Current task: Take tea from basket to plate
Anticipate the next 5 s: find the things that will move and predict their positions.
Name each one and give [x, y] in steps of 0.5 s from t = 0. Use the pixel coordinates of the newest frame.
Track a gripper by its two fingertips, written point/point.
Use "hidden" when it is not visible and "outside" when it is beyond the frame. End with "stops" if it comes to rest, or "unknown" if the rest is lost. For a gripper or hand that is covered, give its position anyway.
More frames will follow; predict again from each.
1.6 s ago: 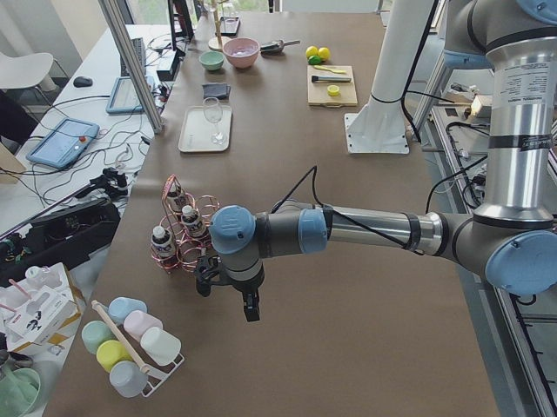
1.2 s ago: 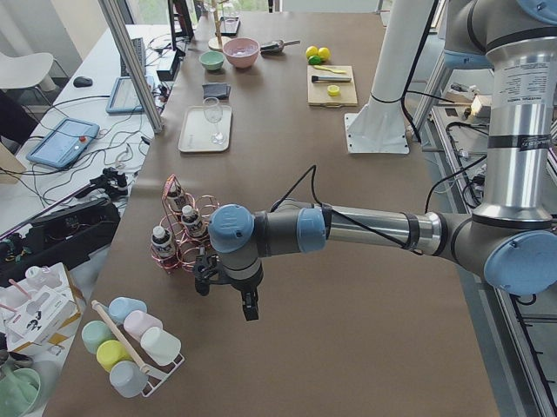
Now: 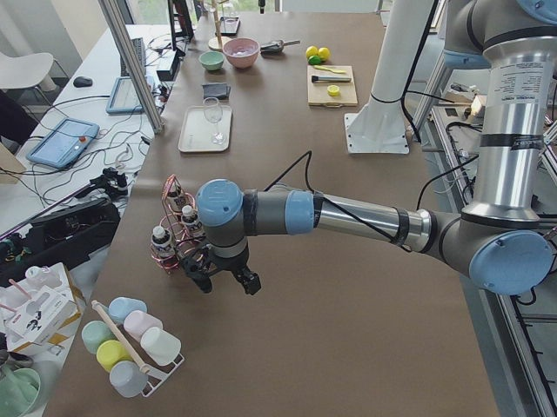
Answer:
robot's left gripper: [248, 290]/[225, 267] [225, 263]/[192, 254] [203, 238]/[168, 235] [186, 215]/[153, 214] [177, 204]/[144, 202] [182, 200]/[150, 200] [184, 196]/[153, 195] [182, 196]/[159, 196] [179, 196]/[162, 196] [178, 195]/[166, 194] [174, 192]/[167, 192]
robot's right gripper: [264, 17]/[263, 11] [258, 21]/[255, 14] [253, 34]/[248, 26] [255, 39]/[250, 33] [256, 40]/[251, 36] stops

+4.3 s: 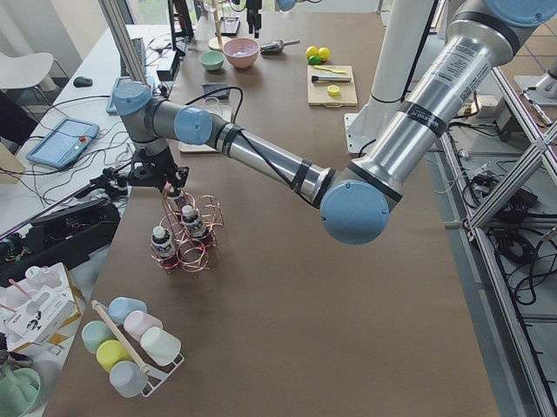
copper wire basket: [187, 230] [187, 230] [196, 219] [223, 185] [250, 151] [262, 132] [273, 114] [276, 112] [278, 110] [281, 108] [284, 106]
tea bottle with white cap: [178, 204] [178, 204] [184, 189] [208, 159] [232, 130] [246, 111] [259, 93] [261, 93] [263, 93] [266, 91] [271, 90]
tea bottle with white cap: [164, 248] [164, 248] [172, 235] [204, 202] [235, 169] [248, 147] [261, 127] [265, 125] [268, 123] [271, 121] [275, 120]
tea bottle with white cap: [196, 226] [196, 226] [205, 213] [232, 179] [259, 145] [271, 125] [282, 107] [285, 106] [287, 105] [290, 104] [294, 104]
robot's left gripper: [180, 195]/[163, 194] [175, 194]/[168, 194] [179, 178]/[171, 177] [208, 138]/[201, 138] [242, 107]/[235, 108] [264, 86]/[258, 87] [271, 73]/[265, 74] [275, 74]/[269, 75] [279, 71]/[274, 72] [285, 69]/[279, 70] [288, 67]/[282, 68]

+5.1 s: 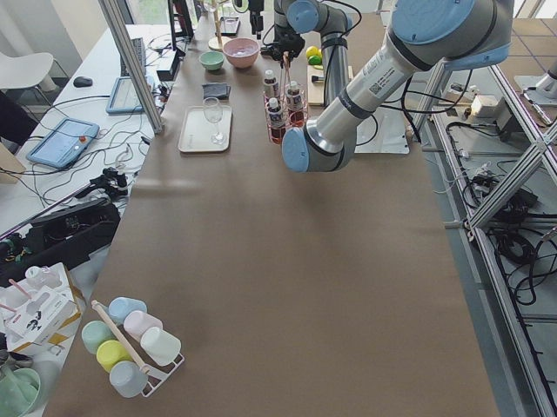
robot's right gripper: [261, 43]/[256, 38] [260, 43]/[256, 38] [255, 40]/[251, 34] [251, 33]/[245, 28] [252, 38]/[245, 34] [259, 45]/[247, 41] [273, 66]/[257, 62] [280, 72]/[263, 68] [284, 79]/[267, 75] [284, 84]/[266, 79] [281, 86]/[268, 83]

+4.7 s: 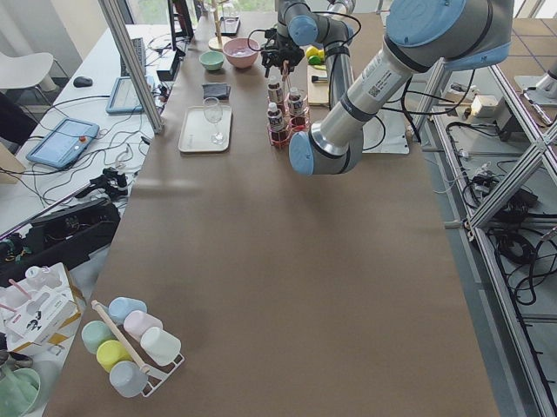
copper wire basket: [287, 111] [287, 111] [288, 111] [288, 110] [289, 110] [290, 110] [288, 109] [285, 107] [283, 106] [278, 105] [268, 117]
tea bottle with white cap: [276, 96] [277, 95] [278, 95] [279, 95] [280, 91] [281, 87] [275, 79] [263, 69] [248, 61] [226, 65] [218, 74]
tea bottle with white cap: [276, 124] [276, 124] [276, 124] [277, 123] [278, 123] [278, 123] [279, 123] [277, 122] [274, 120] [265, 119] [254, 132]
tea bottle with white cap: [296, 108] [296, 107] [297, 107] [298, 107] [298, 107] [299, 107] [297, 106] [295, 104] [291, 102] [285, 103] [276, 115]
robot's left gripper: [287, 75]/[282, 75] [287, 74]/[282, 75] [287, 74]/[282, 74] [287, 74]/[282, 74] [287, 73]/[282, 74] [287, 74]/[282, 74] [287, 74]/[282, 74] [287, 73]/[281, 73] [286, 72]/[281, 72] [277, 70]/[271, 70] [267, 77]/[261, 77]
robot's right gripper: [283, 85]/[267, 81] [281, 86]/[269, 83] [280, 86]/[270, 84] [280, 85]/[273, 84] [284, 82]/[277, 81] [286, 75]/[279, 74] [279, 63]/[272, 61] [265, 48]/[259, 46] [252, 42]/[246, 40] [227, 46]/[221, 44] [206, 55]/[201, 52]

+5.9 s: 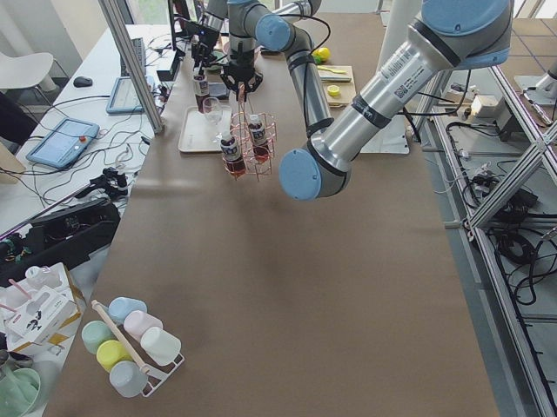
copper wire basket: [249, 140] [239, 155] [231, 171] [223, 186] [217, 198] [211, 209] [206, 220] [198, 229] [190, 235] [185, 236] [185, 235]
tea bottle with white cap: [202, 91] [206, 102] hidden hidden hidden hidden [206, 105] hidden hidden [206, 105] [206, 105]
tea bottle with white cap: [232, 155] [220, 168] [210, 183] [199, 197] [192, 210] [186, 223] [180, 235] [172, 245] [164, 253] stops
tea bottle with white cap: [259, 138] [250, 153] [241, 169] [233, 185] [227, 197] [222, 207] [216, 218] [208, 226] [200, 232] [195, 232] [196, 228]
robot's left gripper: [245, 102]/[238, 101] [235, 118]/[229, 117] [228, 136]/[222, 135] [219, 150]/[213, 149] [218, 170]/[211, 169] [208, 180]/[201, 179] [190, 187]/[183, 186] [179, 196]/[172, 195] [173, 205]/[166, 204] stops
robot's right gripper: [201, 75]/[196, 72] [205, 83]/[200, 80] [207, 85]/[202, 82] [207, 85]/[202, 81] [208, 84]/[203, 81] [212, 84]/[201, 77] [215, 80]/[203, 71] [225, 55]/[213, 48] [240, 20]/[231, 15] [255, 7]/[249, 1] [269, 6]/[267, 0]

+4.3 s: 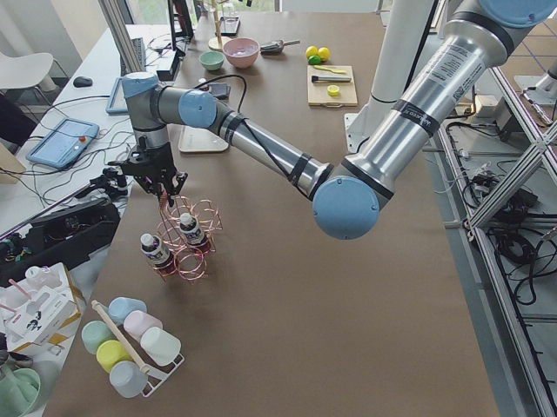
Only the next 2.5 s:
robot's left gripper: [171, 206]/[164, 206] [171, 207]/[163, 207] [171, 203]/[161, 203] [178, 195]/[146, 194] [166, 180]/[131, 178] [181, 182]/[148, 176]
robot's right gripper: [251, 10]/[243, 5] [262, 5]/outside [278, 10]/[277, 4] [283, 13]/[282, 7] stops

